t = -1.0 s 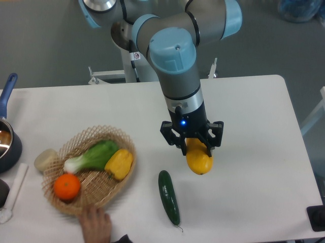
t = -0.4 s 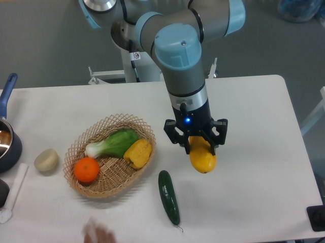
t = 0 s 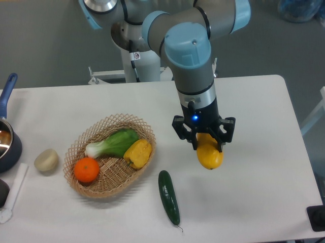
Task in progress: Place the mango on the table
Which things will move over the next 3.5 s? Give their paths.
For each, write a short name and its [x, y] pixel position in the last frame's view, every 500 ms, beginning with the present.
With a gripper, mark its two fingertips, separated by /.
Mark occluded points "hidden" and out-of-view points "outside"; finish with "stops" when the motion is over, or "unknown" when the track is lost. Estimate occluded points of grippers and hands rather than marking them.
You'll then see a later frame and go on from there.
yellow mango: [209, 150] [220, 149] [225, 170] [219, 179] [213, 188] [208, 192] [204, 194] [204, 195]
gripper: [218, 149]/[199, 148] [228, 150]/[211, 147] [235, 171]/[218, 169] [227, 190]/[210, 189] [221, 192]/[205, 191] [218, 192]/[200, 192] [229, 191]/[199, 190] [278, 157]/[240, 157]

